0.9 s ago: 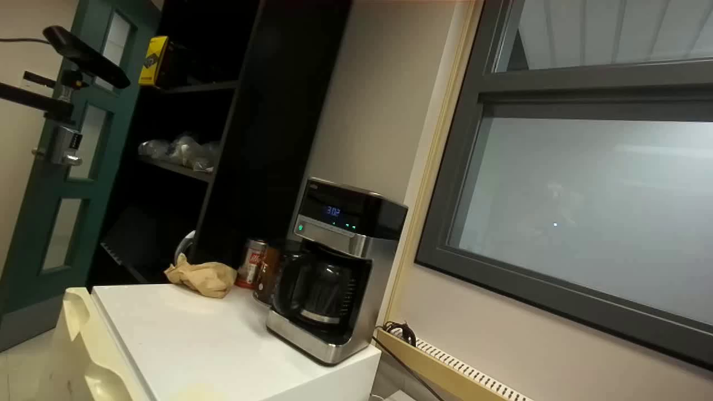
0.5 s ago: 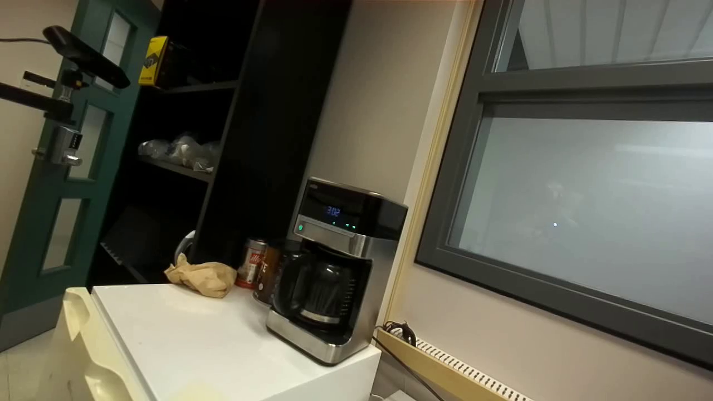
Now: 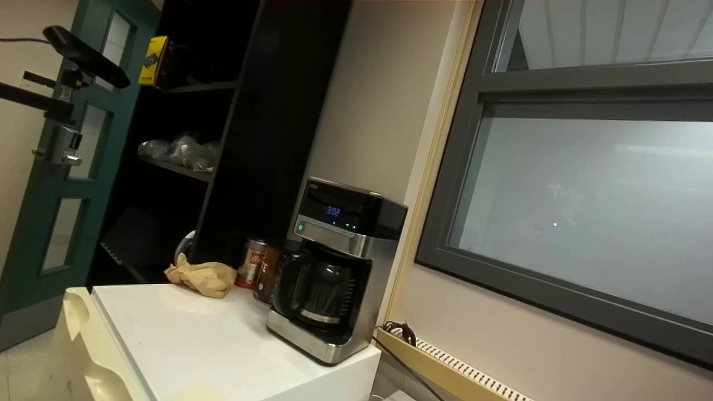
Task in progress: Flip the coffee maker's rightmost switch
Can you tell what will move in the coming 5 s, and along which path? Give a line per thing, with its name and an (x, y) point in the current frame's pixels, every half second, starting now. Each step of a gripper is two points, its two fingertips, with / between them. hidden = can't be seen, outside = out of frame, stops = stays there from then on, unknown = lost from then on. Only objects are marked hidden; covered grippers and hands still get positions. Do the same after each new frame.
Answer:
black two-finger robot gripper: outside outside (38, 25)/(94, 25) (210, 118)/(246, 120) (302, 166)/(315, 165) (321, 189)/(330, 187) (334, 209)/(341, 207) (339, 220)/(345, 218) (343, 229)/(349, 228) (346, 239)/(352, 238) (345, 242)/(351, 241)

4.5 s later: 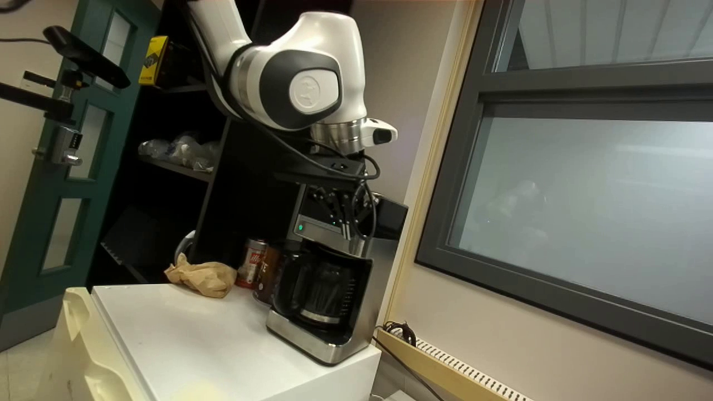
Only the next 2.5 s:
black two-finger robot gripper: (346, 238)/(352, 237) (346, 242)/(351, 241) (345, 246)/(349, 245) (330, 253)/(334, 252) (305, 263)/(311, 262) (281, 273)/(287, 272)

